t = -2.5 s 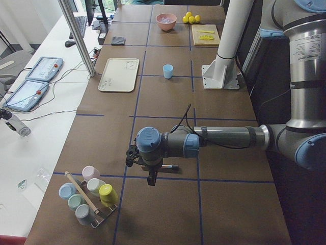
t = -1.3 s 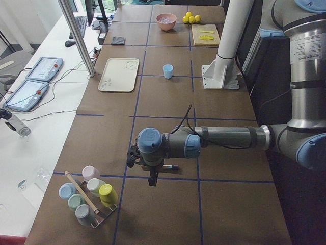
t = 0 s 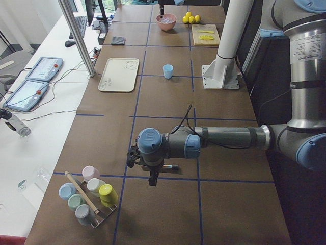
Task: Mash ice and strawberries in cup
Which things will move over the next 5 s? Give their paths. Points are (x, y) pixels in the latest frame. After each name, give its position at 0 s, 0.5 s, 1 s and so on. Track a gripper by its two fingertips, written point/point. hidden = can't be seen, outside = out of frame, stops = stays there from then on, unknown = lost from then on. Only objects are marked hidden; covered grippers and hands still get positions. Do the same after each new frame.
robot's right gripper: (163, 22)/(162, 17) (163, 24)/(162, 19) (164, 24)/(163, 19) (164, 24)/(163, 20) (164, 24)/(164, 20) (165, 24)/(164, 20) (165, 25)/(164, 21) (165, 24)/(165, 22) (166, 23)/(166, 22) (165, 19)/(164, 18) (161, 15)/(161, 14)

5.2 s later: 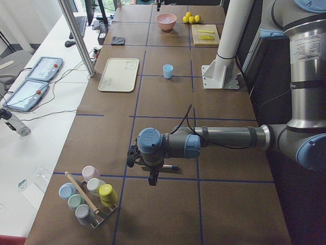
robot's right gripper: (160, 15)/(160, 14) (157, 22)/(157, 21) (162, 38)/(162, 37) (166, 55)/(166, 54) (168, 66)/(168, 64) (170, 69)/(171, 67) (170, 70)/(170, 63) (164, 61)/(164, 54) (162, 40)/(161, 35) (164, 23)/(161, 18) (167, 18)/(163, 15)

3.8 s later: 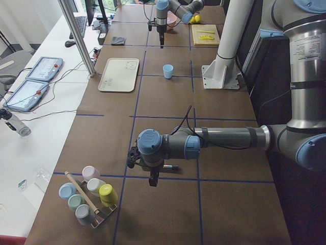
robot's right gripper: (163, 50)/(162, 44) (162, 30)/(160, 25) (166, 19)/(163, 15) (167, 20)/(164, 16) (169, 22)/(165, 19) (168, 24)/(165, 20) (169, 25)/(165, 21) (169, 25)/(167, 23) (168, 25)/(167, 24) (165, 19)/(164, 18) (158, 15)/(158, 13)

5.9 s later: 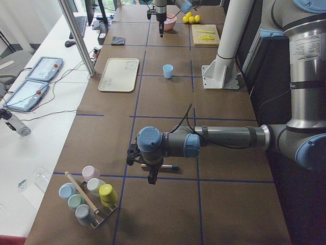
robot's right gripper: (163, 40)/(163, 38) (167, 57)/(167, 55) (168, 67)/(169, 64) (168, 70)/(169, 68) (168, 71)/(169, 65) (161, 60)/(162, 53) (155, 37)/(155, 32) (158, 21)/(156, 16) (164, 17)/(160, 14) (164, 20)/(161, 16) (169, 23)/(166, 20)

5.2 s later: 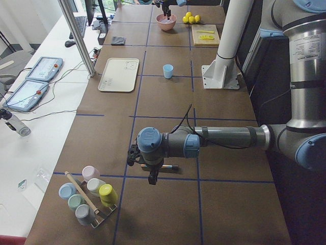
robot's right gripper: (170, 23)/(167, 20) (171, 24)/(168, 21) (172, 24)/(169, 22) (170, 23)/(169, 22) (166, 19)/(165, 18) (160, 24)/(160, 23) (160, 40)/(160, 39) (163, 57)/(163, 56) (167, 67)/(168, 65) (169, 69)/(169, 67) (170, 71)/(172, 65)

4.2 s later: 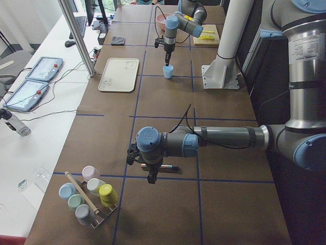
robot's left gripper: (154, 179)/(159, 161) (154, 179)/(158, 161) (154, 179)/(158, 161) (154, 179)/(158, 161) (153, 179)/(158, 161) (151, 178)/(156, 160) (148, 176)/(153, 159) (142, 172)/(148, 154) (139, 166)/(145, 149) (134, 161)/(143, 145) (138, 152)/(145, 137)
robot's right gripper: (168, 68)/(169, 66) (169, 70)/(170, 67) (170, 72)/(172, 65) (169, 70)/(170, 63) (156, 59)/(158, 52) (148, 38)/(148, 32) (152, 17)/(150, 13) (161, 7)/(158, 3) (169, 4)/outside stops

